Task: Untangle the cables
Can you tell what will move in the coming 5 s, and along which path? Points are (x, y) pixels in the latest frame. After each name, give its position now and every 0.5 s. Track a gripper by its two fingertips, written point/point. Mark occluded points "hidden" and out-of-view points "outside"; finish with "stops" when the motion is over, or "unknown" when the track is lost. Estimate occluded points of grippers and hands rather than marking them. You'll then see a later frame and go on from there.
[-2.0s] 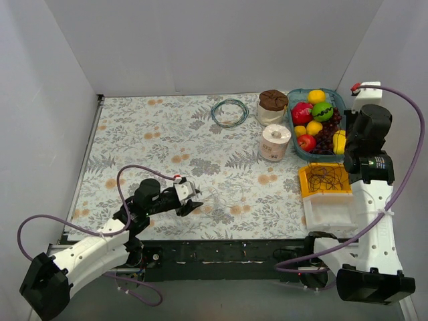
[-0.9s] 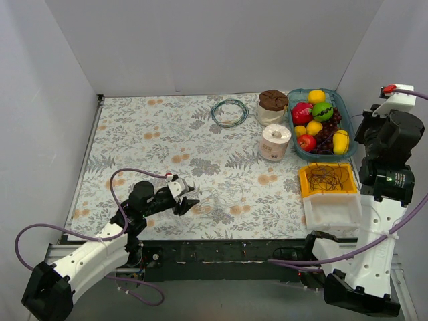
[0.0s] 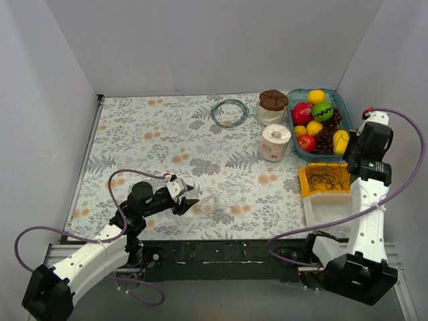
thin dark cable: (328, 169) (327, 173) (325, 176) stops
robot's left gripper: (193, 188)/(199, 199) (193, 188)/(198, 199) (193, 188)/(198, 199) (192, 188)/(198, 199) (192, 188)/(198, 200) (192, 188)/(198, 199) (192, 188)/(198, 199) (192, 187)/(198, 199) (191, 186)/(199, 201) (194, 190)/(202, 211) (208, 208)/(208, 219)
robot's right gripper: (355, 152)/(355, 152) (343, 171)/(343, 171) (337, 178)/(337, 178) (335, 170)/(349, 177) (320, 156)/(341, 160) (319, 164)/(324, 165) (327, 162)/(327, 162) (338, 178)/(338, 178) (328, 174)/(339, 179) (325, 144)/(350, 149) (245, 183)/(260, 168)

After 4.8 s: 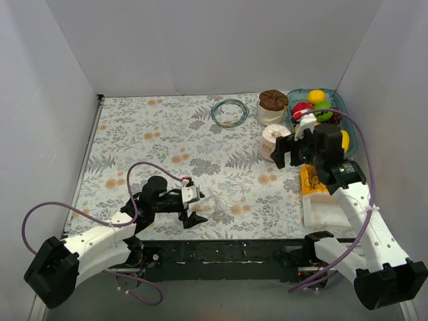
thin white cable: (226, 196) (226, 196) (225, 196) (222, 191) (218, 182) (216, 176) (215, 171) (218, 162) (231, 150) (253, 143) (295, 148)
thin white cable: (217, 199) (217, 199) (217, 199) (217, 191) (214, 180) (211, 173) (210, 167) (208, 155) (195, 134) (181, 116) (161, 120)
robot's left gripper: (204, 197)/(208, 219) (208, 212)/(208, 213) (212, 200)/(212, 202) (214, 178)/(214, 180) (210, 160)/(211, 161) (208, 148)/(209, 149) (207, 140)/(207, 142) (205, 134)/(206, 136) (168, 107)/(169, 107) (130, 87)/(132, 87) (128, 89)/(130, 90)
robot's right gripper: (271, 155)/(293, 146) (228, 214)/(235, 196) (220, 206)/(222, 197) (224, 200)/(228, 188) (227, 192)/(236, 177) (226, 195)/(235, 182) (221, 197)/(228, 184) (216, 182)/(216, 182) (271, 157)/(271, 157) (309, 156)/(309, 156) (323, 148)/(323, 148)

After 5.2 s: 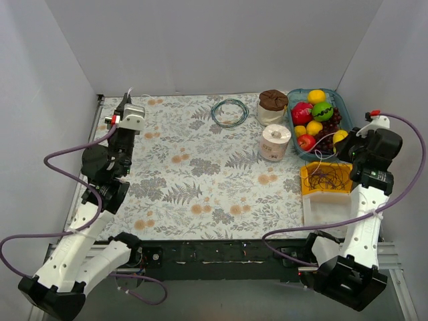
thin white cable: (320, 153) (323, 142) (327, 141) (353, 172) (340, 185) (333, 189) (328, 193) (325, 200) (325, 206) stops
thin white cable: (148, 127) (157, 156) (185, 182) (192, 195) (190, 192) (188, 191) stops
robot's left gripper: (126, 93)/(128, 94) (161, 121)/(162, 122) (190, 169)/(191, 170) (190, 179)/(191, 180) (189, 174)/(189, 174) (187, 171)/(187, 172) (184, 170)/(185, 170) stops
robot's right gripper: (337, 143)/(337, 143) (342, 118)/(342, 118) (362, 114)/(362, 114) (387, 149)/(387, 149) (371, 168)/(371, 168) (359, 183)/(359, 183) (349, 183)/(349, 183) (360, 187)/(360, 187) (346, 205)/(346, 205) (341, 197)/(348, 218) (347, 185)/(358, 209)

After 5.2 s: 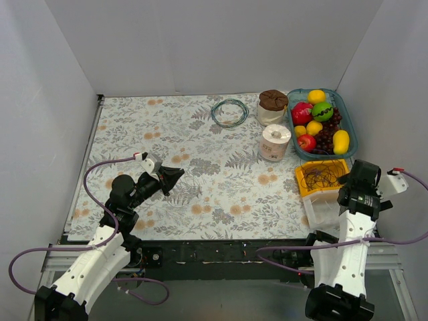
thin white cable: (186, 189) (192, 189) (198, 189) (203, 189) (203, 188) (210, 180) (220, 170) (205, 156) (209, 152) (221, 147) (237, 143)
robot's left gripper: (183, 169)/(184, 170) (187, 172)/(188, 173) (193, 171)/(193, 172) (193, 173)/(194, 174) (194, 174)/(194, 175) (192, 176)/(193, 177) (188, 177)/(193, 191) (195, 169)/(198, 180) (195, 173)/(196, 174) (191, 183)/(193, 187) (192, 173)/(196, 184)
robot's right gripper: (351, 184)/(363, 207) (297, 135)/(318, 134) (210, 182)/(216, 165) (201, 176)/(204, 163) (197, 176)/(198, 171) (217, 149)/(217, 149) (218, 130)/(218, 130) (205, 123)/(205, 123) (215, 110)/(215, 110) (230, 93)/(230, 93) (223, 86)/(223, 86)

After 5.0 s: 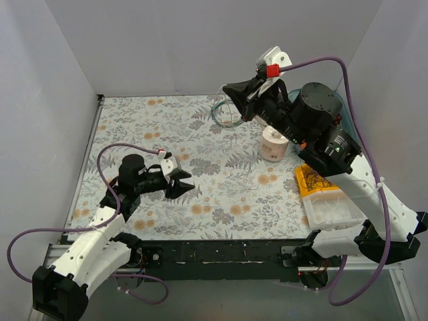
thin white cable: (237, 142) (219, 145) (206, 151) (199, 154) (197, 150) (197, 146) (195, 139) (194, 134) (196, 124) (200, 111) (209, 144)
robot's left gripper: (191, 176)/(195, 186) (192, 135)/(201, 154) (191, 126)/(198, 140) (194, 130)/(195, 131) (189, 121)/(190, 122) (187, 116)/(188, 117) (179, 100)/(180, 101) (178, 95)/(179, 96) (156, 83)/(157, 84) (158, 86)/(160, 87) (193, 136)/(193, 137)
robot's right gripper: (224, 86)/(224, 86) (212, 92)/(212, 92) (196, 104)/(196, 104) (194, 122)/(201, 111) (217, 165)/(225, 146) (197, 180)/(201, 164) (202, 166)/(202, 166) (209, 163)/(209, 163) (214, 127)/(214, 127) (219, 113)/(219, 113) (209, 137)/(210, 135)

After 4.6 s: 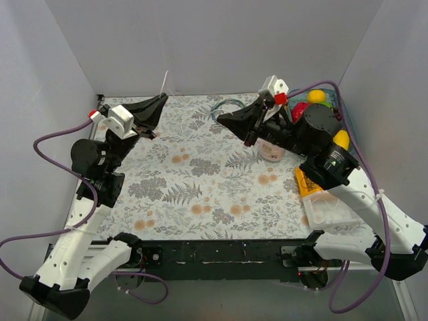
thin white cable: (204, 117) (211, 153) (216, 167) (212, 166) (252, 135) (313, 162) (329, 176) (328, 183) (327, 192) (326, 196) (326, 197)
robot's left gripper: (166, 93)/(167, 95) (195, 143)/(195, 145) (197, 150)/(197, 151) (197, 149)/(197, 151) (191, 145)/(199, 173) (174, 173)/(191, 182) (167, 170)/(185, 180) stops
robot's right gripper: (217, 117)/(217, 117) (209, 143)/(211, 139) (209, 164)/(214, 149) (204, 152)/(204, 151) (253, 131)/(253, 131) (336, 170)/(336, 170) (342, 197)/(342, 197) (347, 207)/(347, 207) (348, 199)/(348, 199) (342, 198)/(344, 207) (349, 187)/(357, 212)

